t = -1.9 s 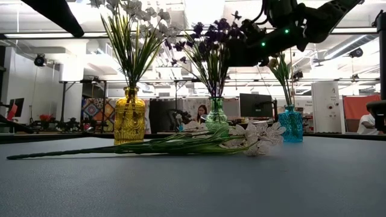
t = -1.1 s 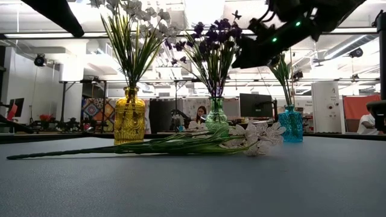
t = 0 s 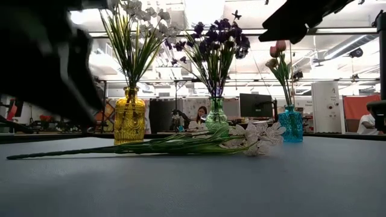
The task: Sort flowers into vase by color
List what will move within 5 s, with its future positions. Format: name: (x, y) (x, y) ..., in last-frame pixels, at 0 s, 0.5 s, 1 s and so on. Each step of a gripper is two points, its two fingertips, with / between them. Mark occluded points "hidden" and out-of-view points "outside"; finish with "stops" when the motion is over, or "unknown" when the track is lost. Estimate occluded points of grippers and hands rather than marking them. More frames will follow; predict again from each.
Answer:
white flower bunch: (187, 143) (187, 143) (186, 145) (186, 142) (192, 36) hidden hidden hidden hidden (130, 1) hidden
robot's left gripper: (103, 105)/(95, 121) (117, 148)/(114, 162) (119, 155)/(118, 165) (119, 159)/(119, 159) (128, 71)/(128, 71) outside outside outside outside outside outside
robot's right gripper: (262, 25)/(259, 37) (260, 42)/(257, 51) (257, 50)/(255, 58) (259, 47)/(256, 56) (272, 31)/(265, 41) (276, 31)/(269, 41) (267, 25)/(259, 40) outside/(221, 1) outside outside outside

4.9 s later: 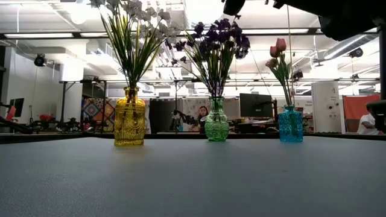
white flower bunch: hidden hidden (118, 1) (170, 1) (198, 18) (191, 18) (168, 10) (159, 6) stops
robot's right gripper: outside outside outside outside (194, 35)/(194, 35) (189, 33)/(189, 34) (161, 32)/(162, 32) (151, 10)/(151, 10) (155, 18)/(155, 18) (154, 17)/(154, 18) (150, 23)/(150, 24)

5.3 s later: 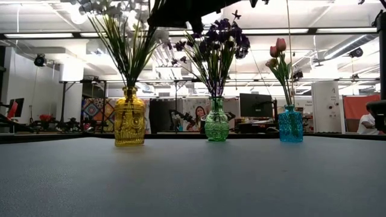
white flower bunch: (157, 7) (158, 8) (160, 11) (160, 12) (161, 13) (161, 14) (162, 14) (162, 14) (164, 14) stops
white flower bunch: (125, 48) (126, 48) (123, 48) (124, 48) (126, 48) (126, 48) (128, 48) (132, 48) (135, 49) (137, 49) (138, 49)
robot's left gripper: outside (75, 56)/(75, 45) (98, 76)/(107, 77) (101, 74)/(108, 77) (94, 91)/(105, 91) (98, 101)/(114, 102) (110, 111)/(124, 114) (117, 118)/(131, 120) (122, 117)/(134, 120) (126, 118)/(137, 122) (127, 117)/(137, 122)
robot's right gripper: (150, 23)/(151, 23) (151, 24)/(151, 25) (152, 29)/(153, 29) (154, 31)/(154, 32) (154, 33)/(154, 33) (155, 35)/(156, 35) (156, 36)/(156, 36) (156, 35)/(156, 35) (158, 31)/(159, 31) (161, 31)/(161, 32) (161, 30)/(162, 31)

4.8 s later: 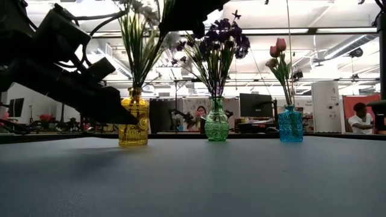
white flower bunch: (167, 12) (165, 15) (161, 21) (154, 32) (149, 44) (148, 51) (149, 51) stops
yellow glass vase: (134, 119) (134, 119) (135, 119) (137, 119) (138, 119) (141, 119) stops
robot's left gripper: (126, 117)/(137, 122) (127, 117)/(138, 122) (127, 118)/(137, 123) (128, 120)/(138, 125) (130, 121)/(140, 126) (130, 121)/(140, 126) (130, 120)/(140, 124) (125, 121)/(136, 125) (121, 110)/(130, 111) (121, 93)/(128, 92) (119, 82)/(124, 75)
robot's right gripper: (161, 29)/(161, 30) (160, 28)/(161, 29) (155, 36)/(155, 36) (149, 46)/(149, 47) (144, 64)/(145, 64) (141, 75)/(142, 75) (141, 71)/(145, 73) (147, 64)/(152, 68) (151, 43)/(155, 48) (164, 12)/(168, 21) outside

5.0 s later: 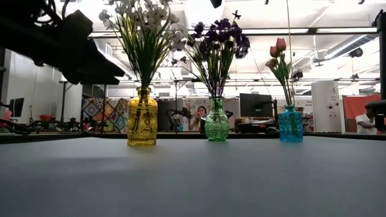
robot's left gripper: (119, 82)/(124, 75) (105, 72)/(106, 65) (67, 27)/(41, 1) (56, 13)/outside (63, 12)/outside outside outside (51, 29)/outside (66, 40)/(32, 22) stops
robot's right gripper: outside outside outside outside outside outside (318, 0)/(310, 9) (308, 45)/(304, 50) stops

